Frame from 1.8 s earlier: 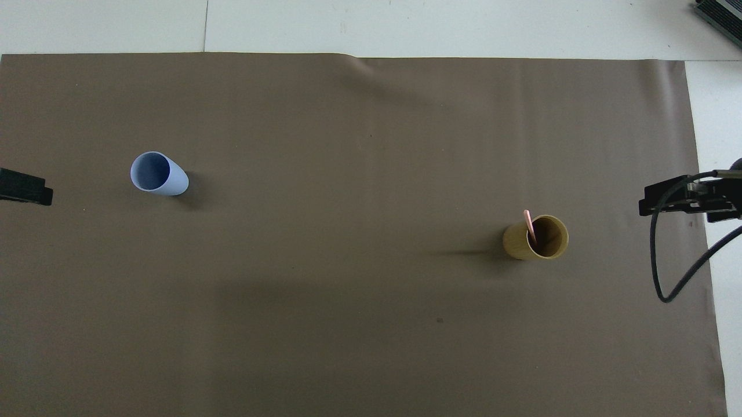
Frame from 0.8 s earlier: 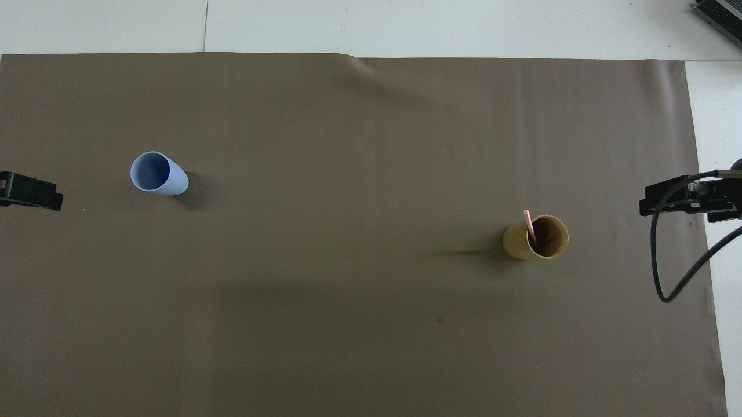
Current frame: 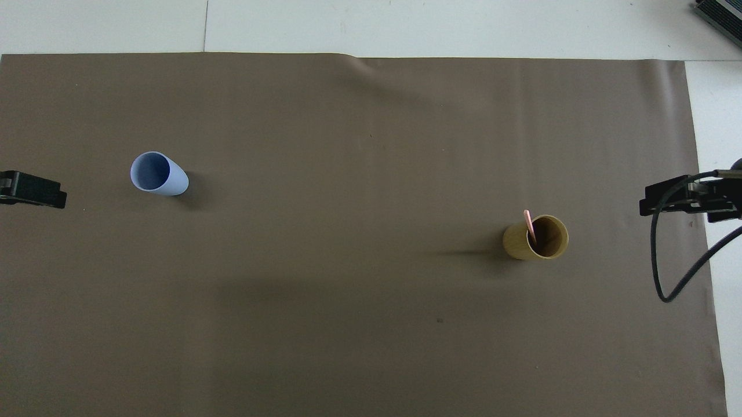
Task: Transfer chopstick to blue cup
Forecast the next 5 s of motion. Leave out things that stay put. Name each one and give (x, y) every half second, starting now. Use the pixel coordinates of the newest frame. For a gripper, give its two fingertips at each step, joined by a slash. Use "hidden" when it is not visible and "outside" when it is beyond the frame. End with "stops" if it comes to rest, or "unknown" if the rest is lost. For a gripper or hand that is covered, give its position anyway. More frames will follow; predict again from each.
blue cup: (159, 174) (159, 174) (159, 174) (159, 174) (159, 174) (159, 174) (159, 174) (160, 174) (164, 181) (214, 202) (306, 233)
robot's left gripper: (56, 198)/outside (59, 191)/outside (70, 183)/(5, 180) (87, 183)/(28, 180) (90, 185)/(35, 182) (106, 171)/(54, 168) (132, 168)/(85, 165) (151, 174)/(119, 172) (142, 181)/(140, 181) (189, 196)/(187, 196) (298, 236)/(296, 236)
robot's right gripper: (707, 215)/(644, 209) (710, 215)/(646, 209) (710, 215)/(646, 209) (709, 215)/(645, 209) (709, 215)/(645, 209) (709, 215)/(645, 209) (708, 215)/(645, 209) (708, 215)/(645, 209) (709, 215)/(645, 209) (679, 221)/(639, 248) (612, 216)/(601, 264)

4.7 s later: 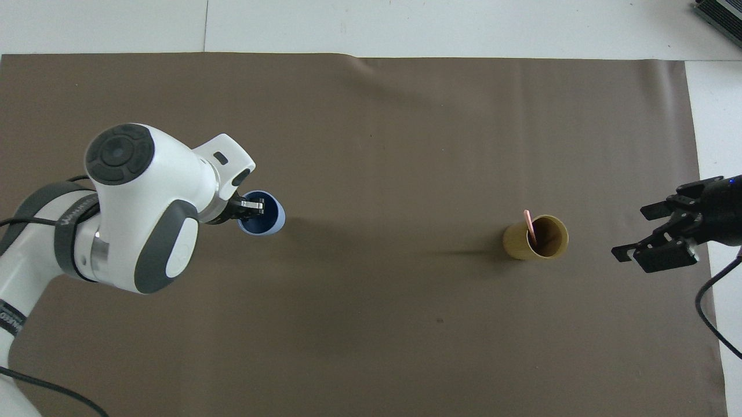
blue cup: (261, 213) (342, 250) (356, 255) (358, 249) stops
pink chopstick: (531, 228) (531, 228) (531, 228) (531, 228) (531, 228) (531, 228) (531, 228) (532, 227) (539, 223) (558, 217) (551, 225)
robot's left gripper: (244, 214)/(242, 214) (322, 250)/(320, 250) (341, 252)/(337, 253) (353, 241)/(316, 245) (273, 227)/(223, 230) (171, 217)/(113, 215) (91, 206)/(21, 201) (88, 192)/(17, 184) stops
robot's right gripper: (641, 216)/(615, 254) (589, 224)/(587, 274) (560, 219)/(565, 267) (547, 199)/(549, 248) (526, 190)/(526, 238) (522, 191)/(522, 234) (520, 199)/(520, 226) (519, 203)/(519, 218) (523, 204)/(523, 209) (544, 198)/(543, 203) (545, 202)/(545, 208)

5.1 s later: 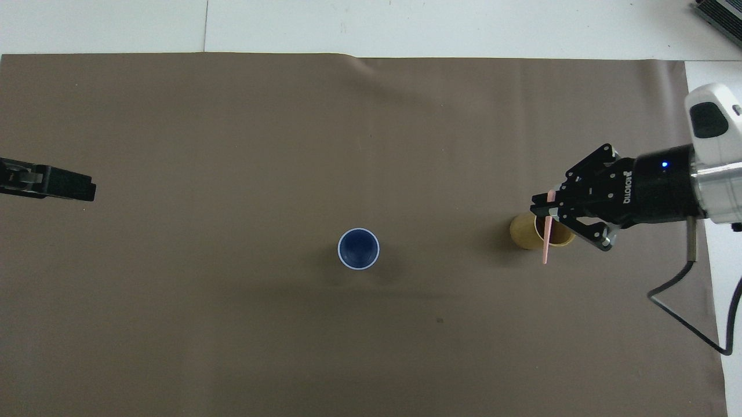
pink chopstick: (548, 227) (499, 230) (348, 223) (343, 218) (339, 221) (347, 226) stops
robot's right gripper: (532, 203)/(531, 209) (413, 201)/(409, 206) (325, 190)/(321, 195) (326, 187)/(322, 191) (326, 195)/(322, 198) (338, 195)/(323, 213) (393, 174)/(359, 208) (518, 174)/(469, 193) (633, 193)/(577, 199) (687, 201)/(629, 201) (730, 200)/(664, 201)

